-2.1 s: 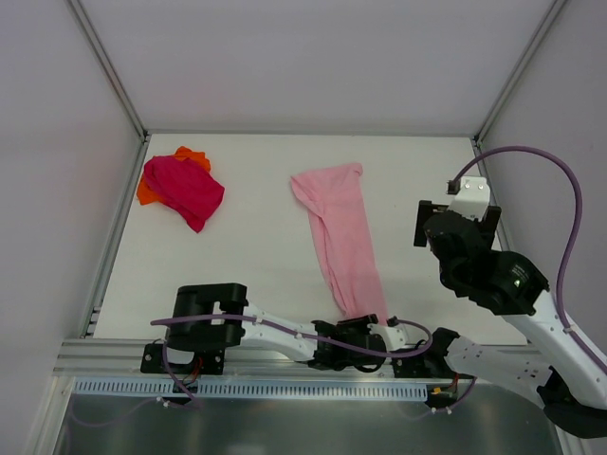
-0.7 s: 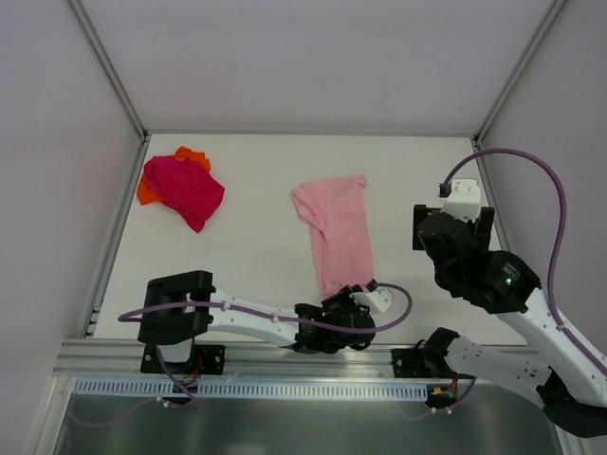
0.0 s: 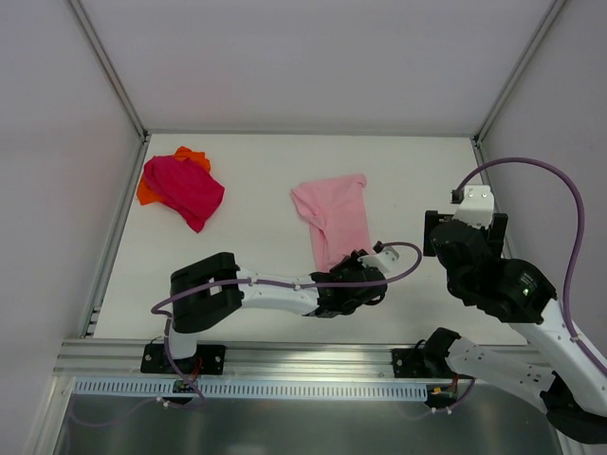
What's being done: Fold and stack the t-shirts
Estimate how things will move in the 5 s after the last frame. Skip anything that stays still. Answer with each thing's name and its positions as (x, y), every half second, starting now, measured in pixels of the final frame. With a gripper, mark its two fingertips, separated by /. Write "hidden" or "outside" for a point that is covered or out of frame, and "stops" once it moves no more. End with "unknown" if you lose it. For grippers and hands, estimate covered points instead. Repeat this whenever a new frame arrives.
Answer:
pink t-shirt: (335, 219) (334, 216) (334, 221) (335, 225) (335, 225) (335, 225) (335, 225) (335, 225) (335, 225) (332, 233) (327, 248)
left gripper: (355, 251)/(363, 251) (342, 248)/(352, 244) (322, 267)/(339, 252) (300, 288)/(324, 265) (296, 297)/(323, 276) (295, 297)/(323, 277) (293, 302)/(316, 281) (310, 296)/(333, 278) (328, 288)/(342, 280) (327, 293)/(337, 290) (309, 296)/(322, 295)
right gripper: (431, 211)/(501, 214) (428, 212)/(498, 214) (423, 211)/(492, 211) (418, 208)/(485, 208) (410, 201)/(476, 200) (414, 202)/(482, 201) (411, 200)/(479, 199) (410, 199)/(477, 197) (415, 200)/(483, 199) (412, 198)/(479, 197) (410, 198)/(477, 197)

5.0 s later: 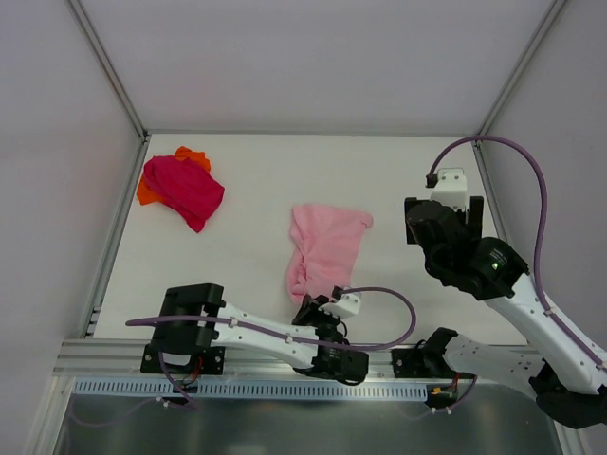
pink t-shirt: (326, 249) (323, 246) (325, 241) (330, 235) (332, 223) (333, 213) (331, 216) (330, 220) (321, 229) (316, 235) (317, 233)
left gripper: (307, 297)/(321, 296) (298, 283)/(307, 280) (316, 261)/(325, 257) (325, 235)/(334, 231) (326, 210)/(335, 207) (325, 191)/(333, 188) (311, 209)/(320, 207) (298, 227)/(307, 225) (279, 248)/(288, 247) (277, 249)/(287, 247) (278, 230)/(287, 229)
right gripper: (410, 198)/(477, 197) (409, 198)/(474, 196) (415, 200)/(483, 199) (427, 201)/(497, 202) (425, 201)/(493, 201) (422, 201)/(489, 200) (418, 200)/(485, 198) (415, 199)/(480, 196) (412, 198)/(477, 196) (403, 196)/(467, 194) (401, 199)/(463, 195)

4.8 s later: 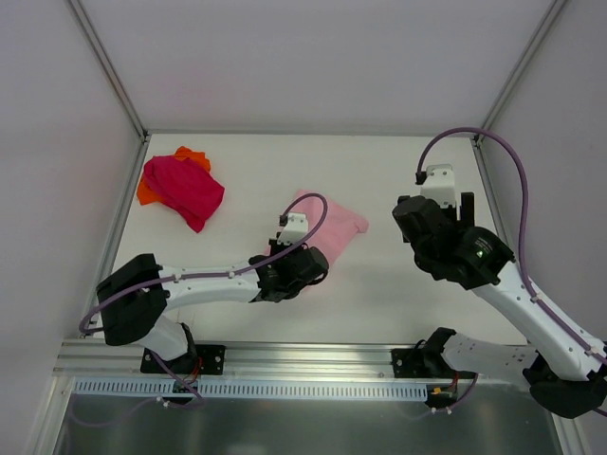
pink t-shirt: (315, 236) (320, 230) (324, 225) (328, 218) (331, 215) (327, 220) (325, 221) (328, 220) (326, 226) stops
left gripper: (272, 241)/(282, 240) (285, 217)/(294, 216) (303, 197)/(311, 195) (320, 182)/(329, 181) (314, 175)/(339, 179) (298, 183)/(345, 191) (298, 199)/(347, 209) (308, 214)/(354, 228) (288, 225)/(336, 239) (264, 236)/(315, 247) (236, 222)/(286, 224)
right gripper: (404, 197)/(468, 193) (398, 201)/(458, 197) (398, 205)/(457, 202) (405, 209)/(465, 207) (402, 214)/(460, 209) (397, 217)/(454, 211) (393, 218)/(450, 212) (393, 218)/(449, 211) (392, 218)/(449, 211) (387, 220)/(443, 212) (372, 209)/(425, 203)

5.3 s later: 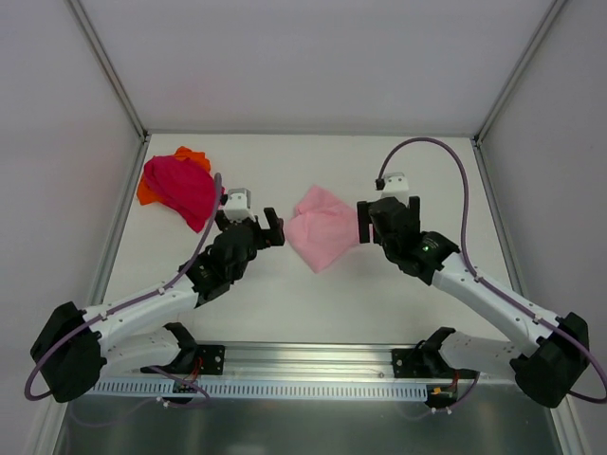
pink t-shirt: (326, 227) (326, 227) (326, 227) (326, 227) (326, 227) (327, 227) (329, 226) (331, 223) (327, 214) (312, 205) (297, 196)
left gripper: (219, 211)/(269, 209) (215, 216)/(266, 213) (223, 222)/(273, 222) (233, 228)/(280, 229) (257, 235)/(296, 240) (284, 235)/(314, 248) (302, 240)/(321, 252) (309, 240)/(318, 245) (308, 222)/(315, 226) (289, 207)/(294, 213) (270, 193)/(274, 200)

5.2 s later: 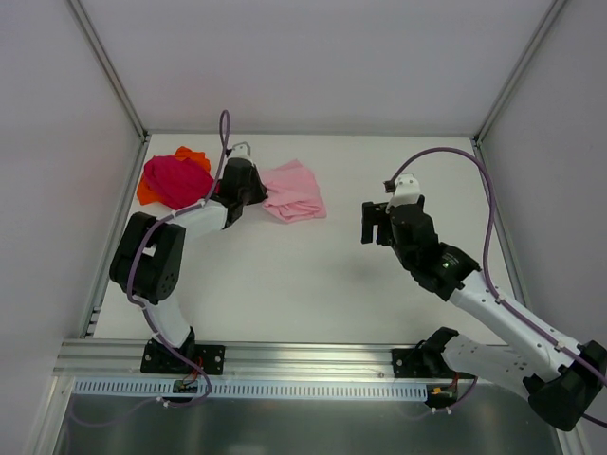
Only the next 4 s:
pink t-shirt: (292, 192) (271, 186) (250, 180) (231, 175) (220, 180) (210, 187) stops
left gripper: (263, 188)/(267, 195) (245, 179)/(249, 186) (227, 171)/(231, 177) (209, 164)/(213, 169) (194, 170)/(198, 175) (184, 185)/(188, 189) (172, 159)/(195, 179) (188, 162)/(219, 175) (236, 221)/(261, 231)
right gripper: (367, 203)/(420, 196) (366, 205)/(419, 197) (365, 206)/(417, 198) (364, 208)/(416, 199) (362, 208)/(414, 199) (361, 209)/(412, 200) (356, 211)/(407, 201) (350, 210)/(400, 198) (345, 208)/(395, 195)

